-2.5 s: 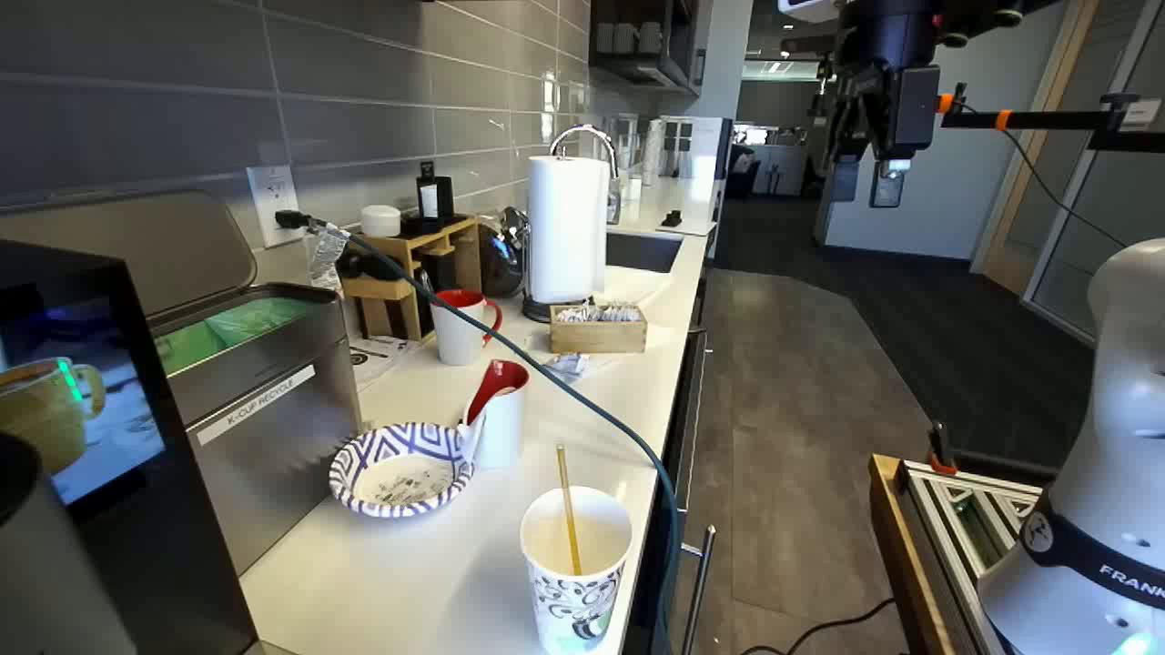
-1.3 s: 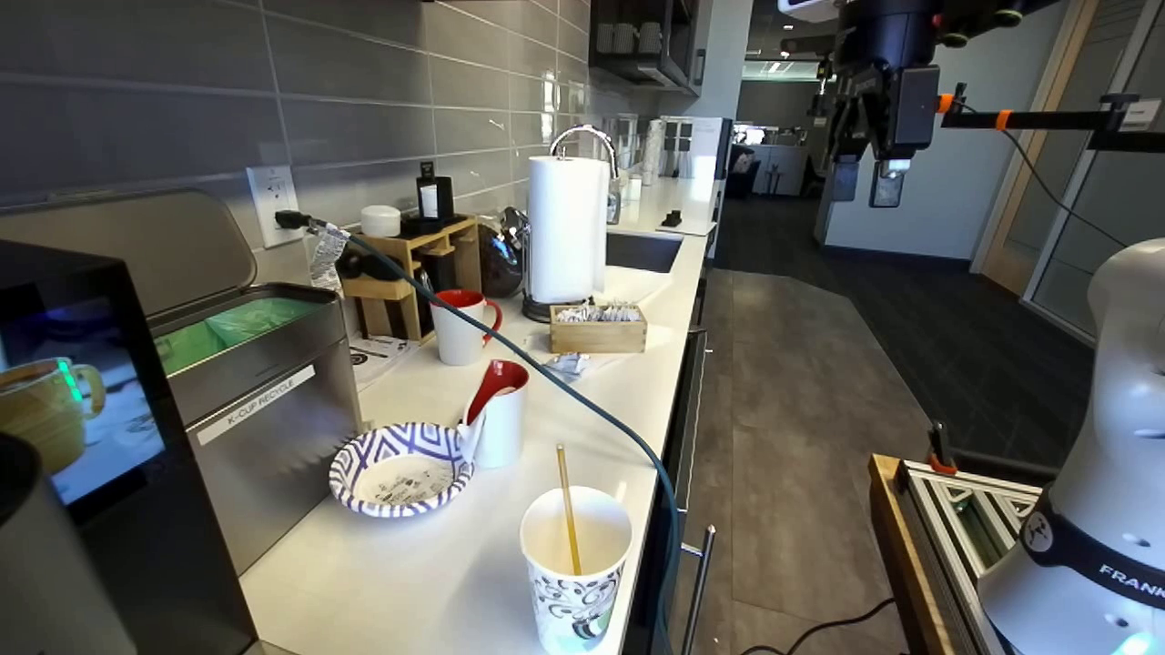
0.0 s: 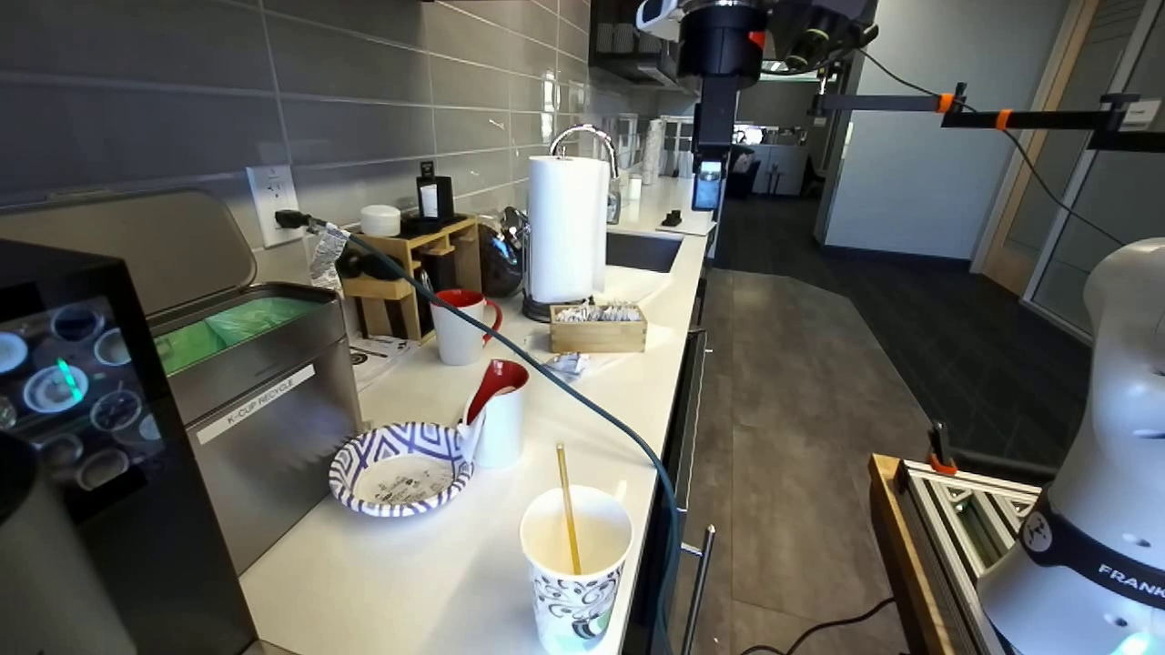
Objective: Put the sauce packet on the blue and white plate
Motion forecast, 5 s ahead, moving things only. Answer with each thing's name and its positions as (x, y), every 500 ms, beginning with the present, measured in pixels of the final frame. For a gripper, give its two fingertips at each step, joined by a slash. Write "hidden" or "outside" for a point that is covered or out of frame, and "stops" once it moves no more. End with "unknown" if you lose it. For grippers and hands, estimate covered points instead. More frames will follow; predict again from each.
gripper: (702, 212)/(707, 212) (699, 212)/(703, 214) (719, 210)/(728, 212) (719, 210)/(727, 212) (709, 215)/(709, 221) (672, 221)/(656, 235) (651, 222)/(634, 237) (622, 226)/(603, 240) (556, 272)/(537, 281) (550, 337)/(543, 339) (572, 357)/(572, 357)

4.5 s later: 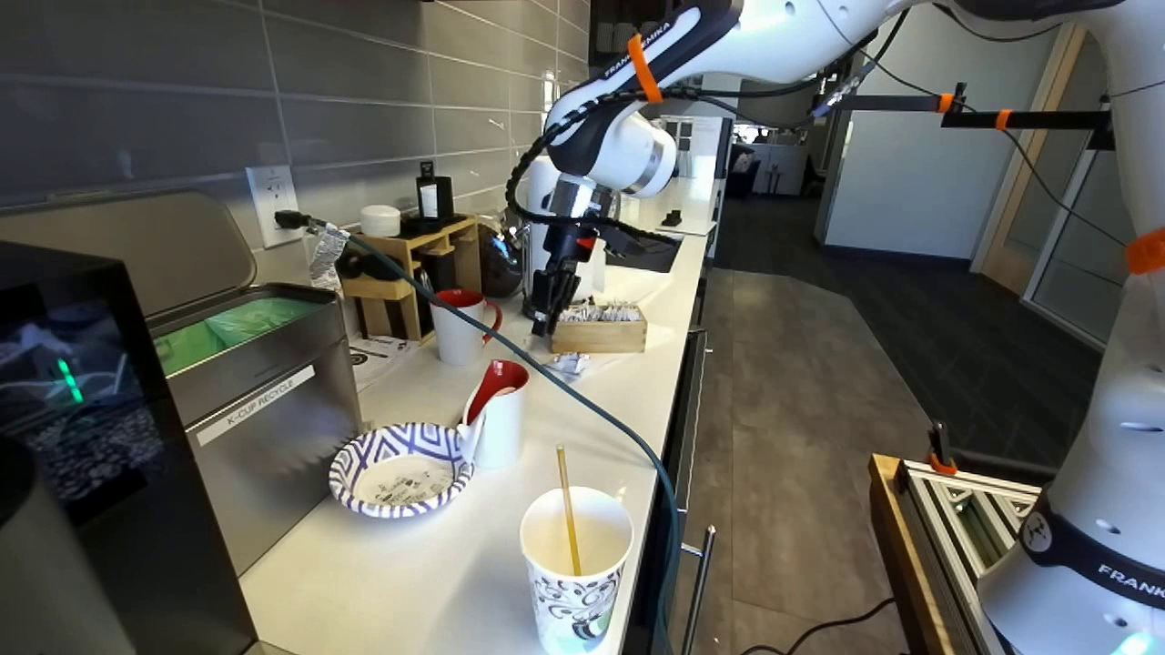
gripper: (549, 333)/(541, 336) (571, 357)/(570, 357) (589, 346)/(588, 346) (591, 333)/(591, 333) (588, 333)/(587, 333) (577, 335)/(577, 335) (568, 345)/(568, 345) (568, 353)/(568, 353) (573, 357)/(573, 357) (573, 363)/(573, 363) (572, 367)/(572, 367)

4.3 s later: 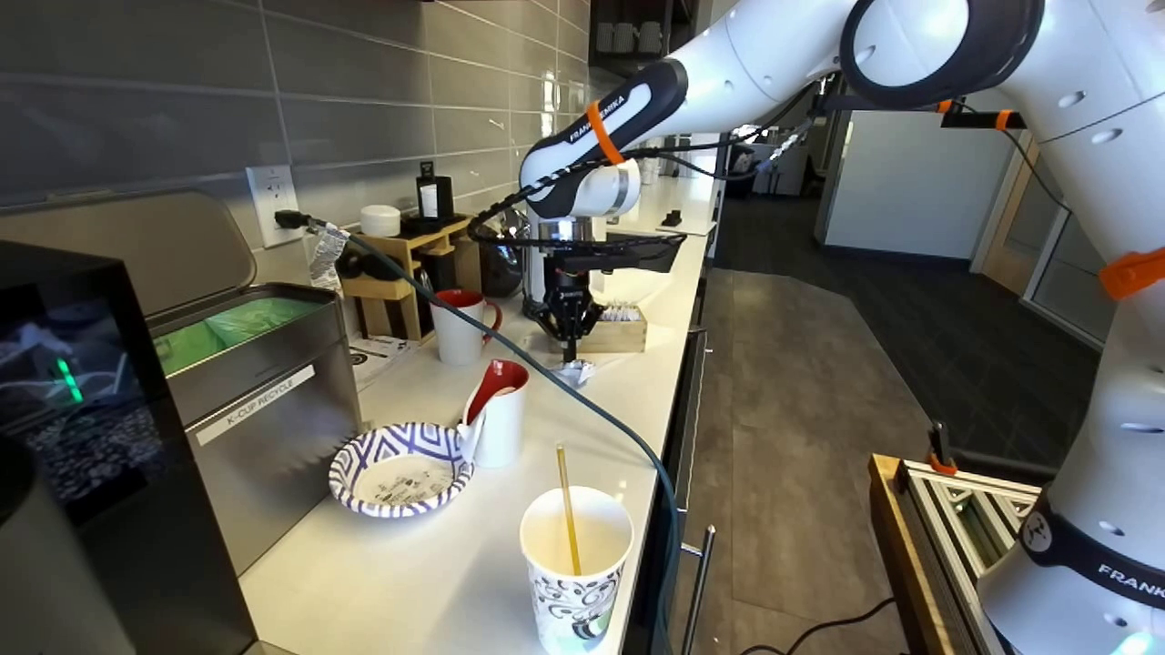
gripper: (573, 361)/(573, 361) (573, 365)/(572, 365) (571, 364)/(571, 365) (565, 340)/(565, 340) (597, 351)/(597, 352) (589, 353)/(589, 354) (574, 367)/(574, 367) (585, 377)/(585, 377) (599, 373)/(599, 373) (613, 362)/(599, 370) (635, 369)/(598, 387)

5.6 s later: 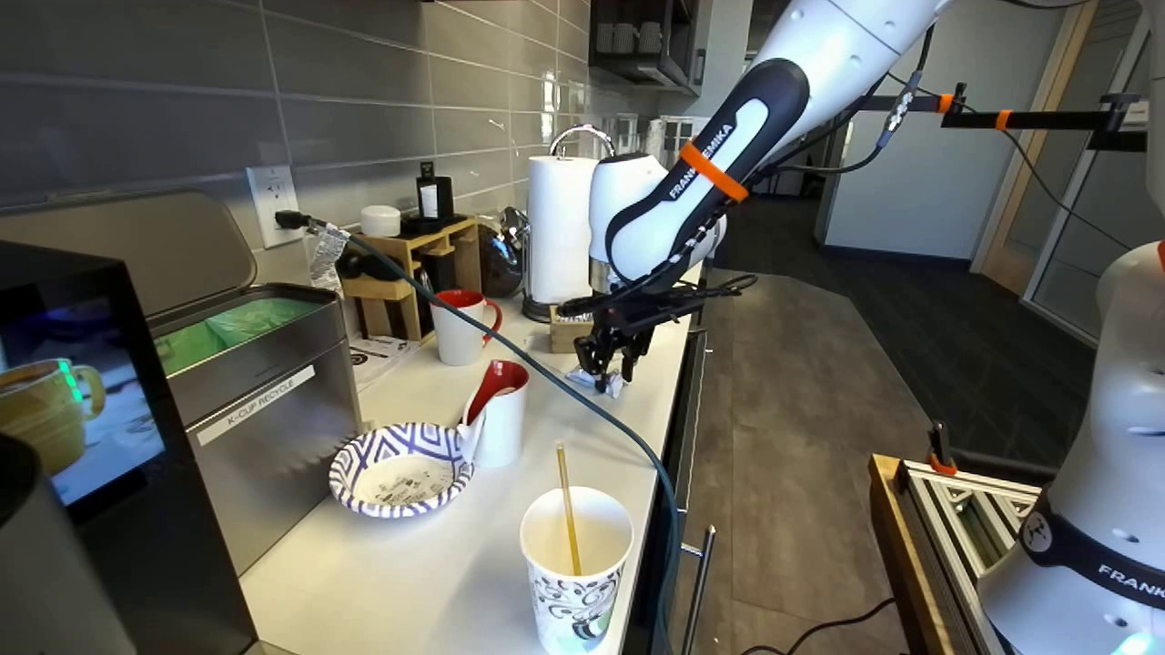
silver sauce packet: (593, 382) (588, 371) (590, 348) (594, 286) (573, 237) (526, 252) (492, 241) (423, 243) (357, 291) (390, 339) (399, 348)
gripper: (627, 378)/(602, 389) (611, 381)/(604, 384) (614, 360)/(611, 362) (623, 293)/(621, 296) (601, 245)/(600, 248) (547, 255)/(548, 258) (533, 245)/(534, 249) (456, 227)/(458, 231) (391, 282)/(393, 285) (423, 330)/(427, 332) (428, 336)/(432, 338)

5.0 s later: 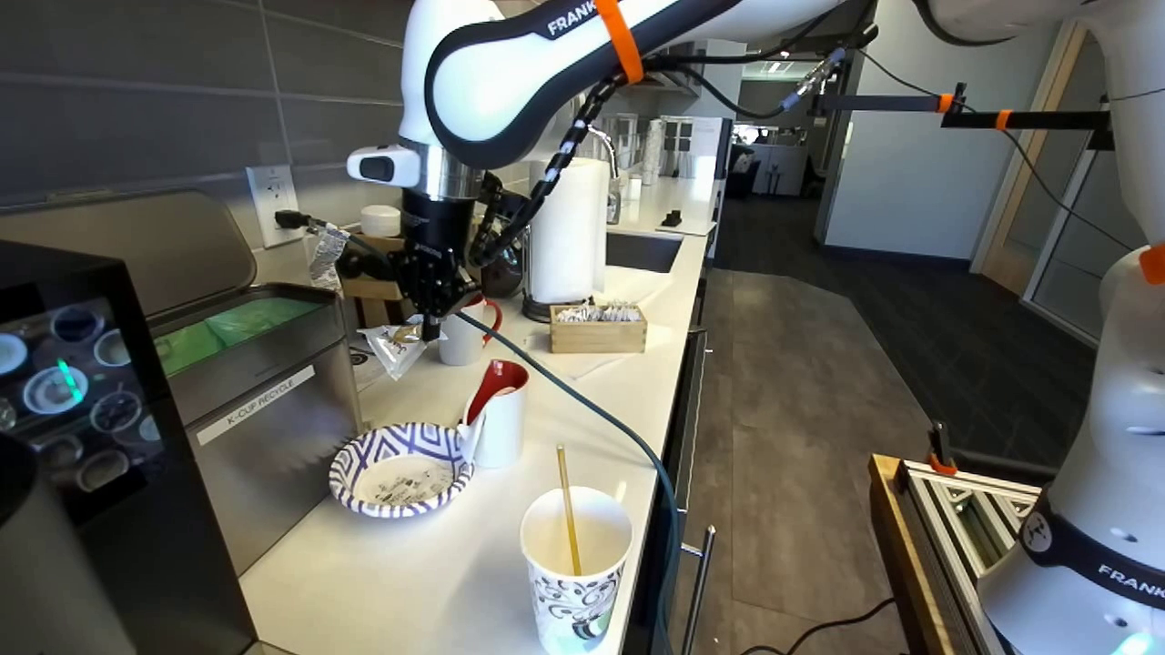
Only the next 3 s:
silver sauce packet: (399, 348) (375, 376) (375, 410) (387, 472) stops
gripper: (428, 336)/(432, 338) (397, 354)/(402, 356) (400, 395)/(405, 396) (387, 427)/(404, 430) (400, 432)/(450, 446) (477, 390)/(523, 421) (584, 384)/(615, 429)

